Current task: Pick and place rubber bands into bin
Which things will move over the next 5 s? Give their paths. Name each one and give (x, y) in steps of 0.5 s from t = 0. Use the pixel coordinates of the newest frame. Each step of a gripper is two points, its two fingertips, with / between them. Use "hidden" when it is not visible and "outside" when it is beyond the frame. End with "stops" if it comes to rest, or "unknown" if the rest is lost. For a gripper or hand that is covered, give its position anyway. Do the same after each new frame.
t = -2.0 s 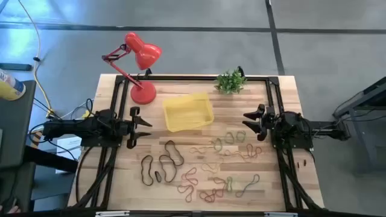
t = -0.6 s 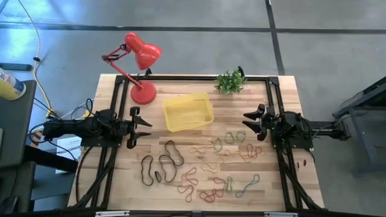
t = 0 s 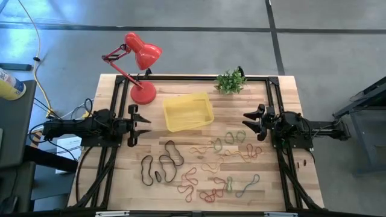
black rubber band: (147, 171) (147, 171) (147, 171) (147, 171) (147, 171) (147, 171) (147, 171) (147, 171) (148, 169) (154, 158) (167, 132)
robot's left gripper: (152, 123)/(152, 130) (150, 110)/(150, 116) (151, 117)/(149, 122) (154, 127)/(152, 132) (150, 147)/(146, 152) (145, 151)/(142, 157) (147, 155)/(146, 162) (144, 154)/(144, 161) (144, 155)/(144, 156) (149, 144)/(149, 144) (162, 104)/(162, 104)
robot's right gripper: (242, 121)/(243, 115) (244, 115)/(244, 111) (248, 108)/(247, 106) (251, 104)/(247, 99) (217, 128)/(219, 120) (227, 115)/(230, 107) (251, 113)/(255, 105) stops

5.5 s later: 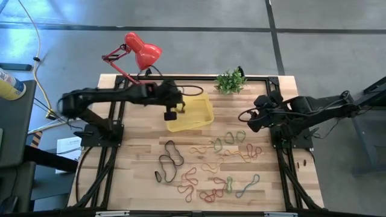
robot's left gripper: (179, 103)/(179, 103) (175, 106)/(175, 106) (176, 106)/(176, 107) (177, 106)/(177, 112) (182, 101)/(182, 109) (178, 106)/(178, 115) (176, 112)/(175, 121) stops
robot's right gripper: (248, 111)/(253, 104) (246, 112)/(251, 105) (245, 112)/(251, 106) (245, 112)/(251, 106) (242, 129)/(247, 123) (242, 136)/(244, 129) (240, 131)/(243, 125) (242, 135)/(245, 129) (242, 135)/(244, 130) (243, 132)/(243, 131) (237, 129)/(237, 129)

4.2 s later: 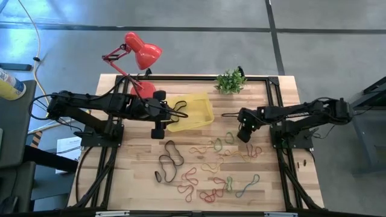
green rubber band: (241, 136) (237, 135) (233, 133) (221, 121) (207, 107) (202, 110) (200, 111) stops
robot's left gripper: (175, 112)/(175, 121) (175, 112)/(175, 120) (175, 111)/(175, 120) (175, 111)/(175, 120) (174, 108)/(175, 117) (174, 108)/(174, 117) (169, 115)/(168, 123) (165, 138)/(164, 145) (165, 140)/(167, 146) (165, 141)/(167, 147) (167, 142)/(167, 143)
robot's right gripper: (242, 133)/(244, 130) (243, 131)/(243, 131) (234, 126)/(234, 126) (220, 109)/(220, 109) (205, 99)/(205, 99) (201, 105)/(202, 105) (197, 110)/(199, 104) (212, 121)/(213, 114) (237, 115)/(240, 108) (240, 113)/(244, 106) (240, 112)/(244, 105)

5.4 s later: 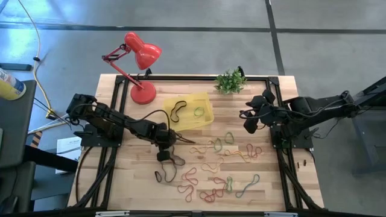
black rubber band: (175, 154) (176, 149) (177, 121) (176, 103) (178, 105) (176, 110) stops
robot's left gripper: (169, 145)/(169, 145) (174, 139)/(174, 139) (181, 111)/(181, 111) (178, 99)/(178, 99) (179, 105)/(179, 105) (178, 104)/(178, 105) (179, 101)/(179, 108) (180, 110)/(178, 119) (175, 118)/(174, 128) stops
robot's right gripper: (240, 111)/(244, 105) (240, 111)/(245, 105) (241, 110)/(245, 103) (241, 109)/(245, 103) (241, 109)/(245, 103) (241, 109)/(245, 103) (241, 109)/(245, 103) (241, 111)/(245, 105) (231, 133)/(234, 127) (231, 137)/(233, 132) (230, 136)/(233, 131)

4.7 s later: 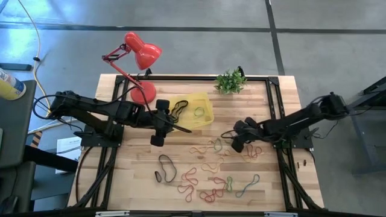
robot's right gripper: (231, 137)/(234, 132) (230, 135)/(233, 131) (234, 133)/(234, 133) (225, 130)/(225, 130) (223, 122)/(223, 122) (226, 132)/(226, 128) (227, 131)/(227, 126) (227, 135)/(227, 130) (227, 133)/(227, 129) (228, 131)/(228, 130) (228, 130)/(228, 130)

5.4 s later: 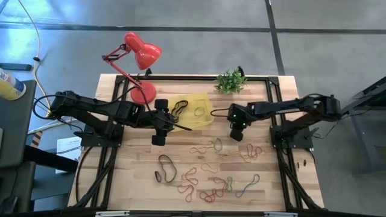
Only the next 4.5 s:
green rubber band: (231, 128) (230, 121) (218, 109) (206, 110) (199, 112) stops
robot's left gripper: (174, 118)/(174, 128) (174, 118)/(174, 128) (175, 117)/(174, 127) (176, 117)/(175, 127) (176, 116)/(175, 127) (176, 115)/(175, 125) (175, 115)/(175, 125) (173, 123)/(172, 133) (167, 143)/(162, 152) (171, 153)/(164, 159)
robot's right gripper: (232, 128)/(232, 128) (228, 117)/(228, 117) (218, 105)/(218, 105) (206, 107)/(206, 107) (199, 103)/(199, 103) (199, 105)/(199, 104) (198, 108)/(201, 105) (203, 117)/(204, 112) (221, 121)/(222, 116) (230, 125)/(232, 119)

